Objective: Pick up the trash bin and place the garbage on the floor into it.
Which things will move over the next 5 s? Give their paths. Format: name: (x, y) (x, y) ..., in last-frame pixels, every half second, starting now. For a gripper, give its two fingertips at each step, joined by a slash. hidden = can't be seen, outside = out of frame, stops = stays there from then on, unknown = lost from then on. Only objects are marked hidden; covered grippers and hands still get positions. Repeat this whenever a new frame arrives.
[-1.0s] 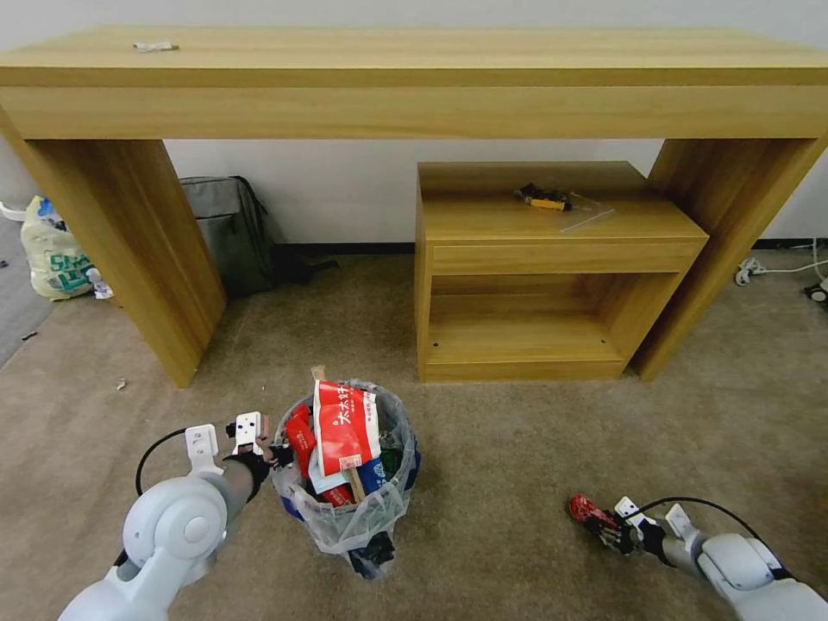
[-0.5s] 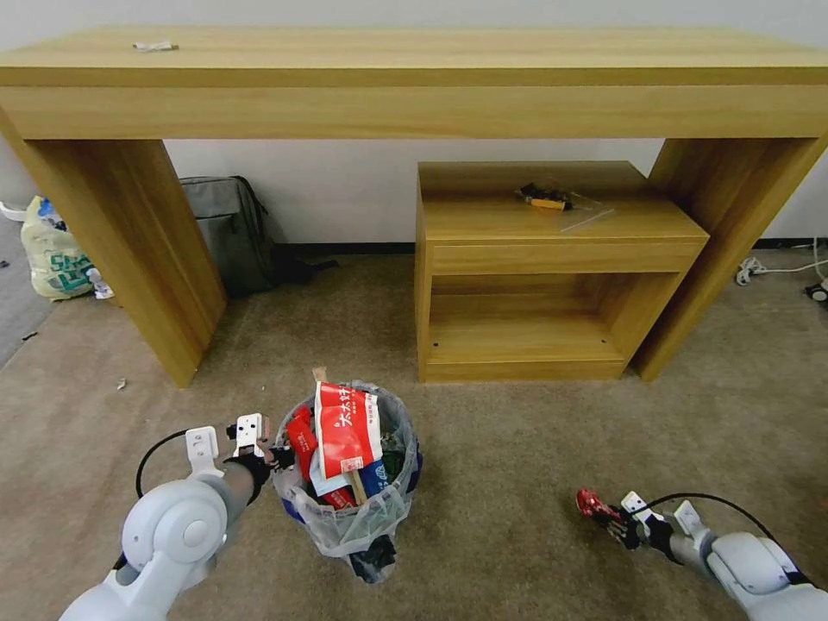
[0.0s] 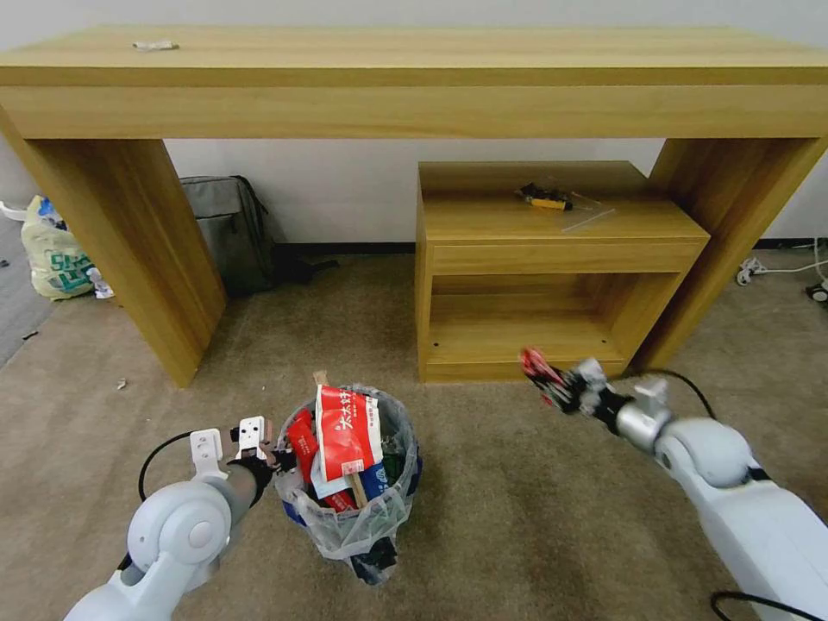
blue trash bin with plastic liner: (348, 474) (350, 469) (358, 457) (357, 453) (355, 454) (350, 456) (335, 460) (323, 466) (308, 458) (292, 450) (292, 449)
crushed red soda can: (541, 376) (431, 348) (350, 364) (361, 395) (375, 436) (379, 462) (365, 464) (356, 467) (342, 459) (326, 446) (325, 445)
red and white paper package: (348, 431) (353, 425) (361, 412) (361, 407) (359, 405) (354, 406) (338, 411) (326, 418) (309, 413) (291, 406) (291, 406)
red carton: (305, 446) (311, 439) (321, 422) (319, 419) (316, 421) (309, 424) (294, 431) (283, 439) (267, 435) (251, 432) (252, 432)
robot's left gripper: (297, 445)/(298, 445) (299, 433)/(299, 433) (315, 419)/(315, 419) (312, 419)/(312, 419) (310, 420)/(310, 420) (302, 423)/(303, 423) (283, 430)/(283, 430) (274, 439)/(274, 439) (258, 436)/(259, 436) (241, 434)/(241, 433) (242, 433)/(242, 433)
robot's right gripper: (545, 376)/(538, 382) (418, 338)/(410, 345) (348, 377)/(341, 386) (368, 381)/(349, 402) (379, 369)/(344, 407) (401, 344)/(362, 379) (517, 314)/(471, 336) (609, 365)/(555, 385) (635, 410)/(574, 422) (640, 407)/(579, 416) (647, 405)/(586, 413)

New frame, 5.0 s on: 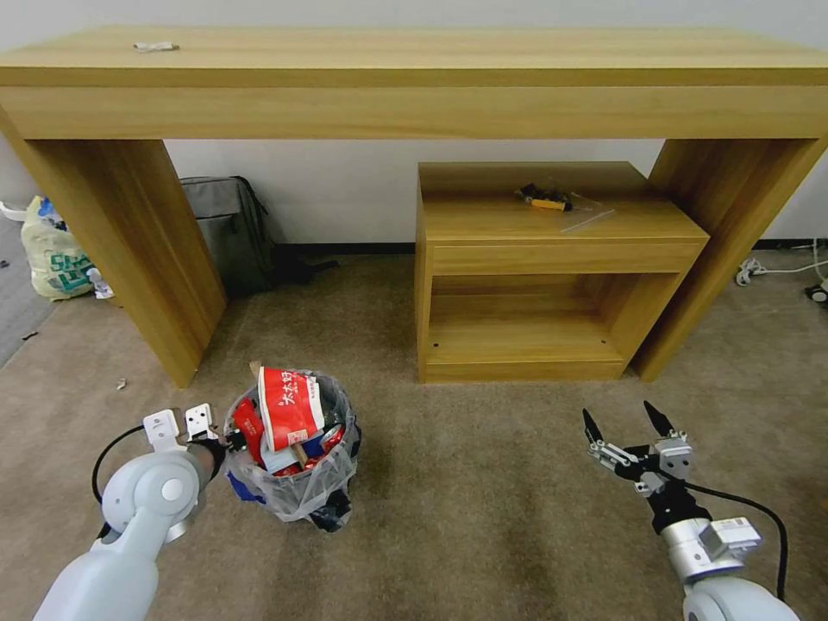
red carton: (252, 432) (252, 433) (254, 437) (261, 441) (263, 444) (256, 446) (249, 446) stops
robot's left gripper: (242, 433)/(242, 433) (243, 434)/(243, 434) (236, 439)/(248, 435) (221, 447)/(259, 432) (203, 453)/(254, 432) (189, 448)/(241, 426) (177, 443)/(230, 419) (176, 431)/(229, 404) (170, 407)/(224, 390) (140, 380)/(201, 379) (145, 438)/(206, 431)
robot's right gripper: (647, 405)/(586, 413) (648, 402)/(587, 409) (645, 395)/(584, 403) (644, 396)/(584, 403) (641, 398)/(582, 404) (640, 399)/(581, 405) (641, 395)/(582, 402) (640, 392)/(581, 398) (646, 384)/(586, 390) (646, 377)/(582, 383) (632, 416)/(565, 419)

